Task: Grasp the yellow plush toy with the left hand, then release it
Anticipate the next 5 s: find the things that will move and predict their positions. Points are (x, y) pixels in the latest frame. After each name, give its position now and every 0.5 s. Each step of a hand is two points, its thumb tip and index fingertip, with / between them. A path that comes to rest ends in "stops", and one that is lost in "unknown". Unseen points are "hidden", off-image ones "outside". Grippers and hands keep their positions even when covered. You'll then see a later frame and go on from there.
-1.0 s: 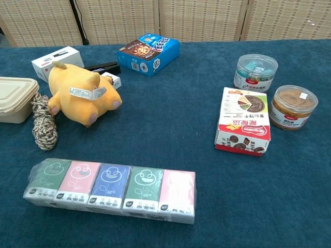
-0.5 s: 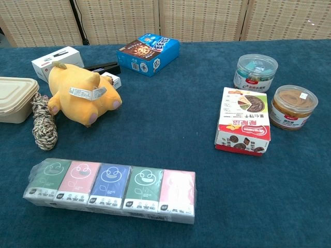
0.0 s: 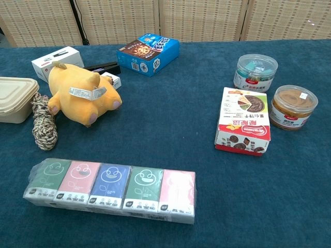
yellow plush toy: (83, 94) (83, 94) (83, 94) (83, 94) (82, 94) (79, 91) (83, 94) (84, 94) (84, 93) (81, 91) (77, 88)
left robot hand: outside (40, 53)/(70, 22) (96, 77)/(118, 48) (118, 86)/(135, 62) (117, 90)/(130, 68) (105, 81)/(113, 64) (95, 64)/(108, 47) (108, 67)/(131, 46) (120, 79)/(135, 61) (113, 77)/(121, 64) (102, 71)/(110, 59)

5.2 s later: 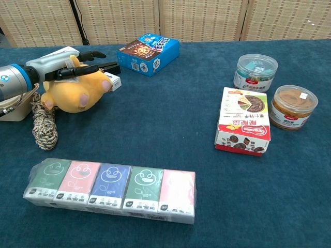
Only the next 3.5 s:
yellow plush toy: (76, 87) (83, 92) (83, 92) (82, 93) (78, 90) (80, 95) stops
left robot hand: (98, 68)/(105, 56) (99, 61)/(116, 44) (119, 71)/(143, 51) (121, 83)/(134, 65) (104, 74)/(113, 60) (95, 60)/(108, 47) (78, 39)/(103, 20) (19, 73)/(32, 0)

